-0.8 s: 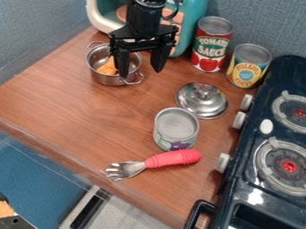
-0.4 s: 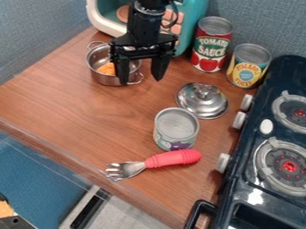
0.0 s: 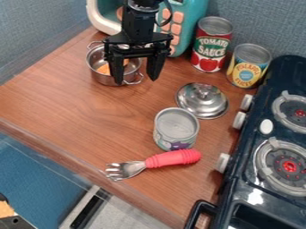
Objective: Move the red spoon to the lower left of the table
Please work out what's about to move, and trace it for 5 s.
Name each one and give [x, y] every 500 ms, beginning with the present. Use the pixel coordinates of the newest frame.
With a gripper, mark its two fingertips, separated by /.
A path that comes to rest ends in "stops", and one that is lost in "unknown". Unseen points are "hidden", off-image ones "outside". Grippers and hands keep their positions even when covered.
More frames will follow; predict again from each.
red-handled spork: [153, 164] [153, 164] [153, 164] [153, 164] [154, 162] [155, 156] [157, 151] [157, 141] [114, 102] [69, 75] [50, 74]
short tuna can: [176, 130] [176, 130] [176, 130] [176, 130] [174, 127] [171, 123] [167, 119] [165, 116] stops
black robot gripper: [119, 84]/[153, 80] [118, 104]/[158, 107] [125, 128]/[165, 142] [140, 155]/[174, 180] [142, 157]/[174, 178] [146, 152]/[173, 168] [151, 147]/[172, 158] [153, 136]/[170, 143] [108, 100]/[128, 103] [62, 77]/[80, 77] [43, 78]/[60, 79]

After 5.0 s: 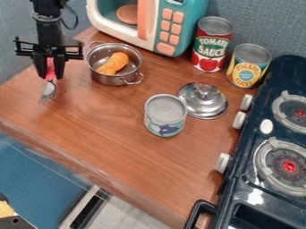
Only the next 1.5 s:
red-handled spork: [50, 74] [43, 80] [42, 84] [43, 86]
black robot gripper: [43, 78]/[60, 79] [35, 83]/[51, 84] [29, 84]/[55, 87] [29, 85]/[63, 86]

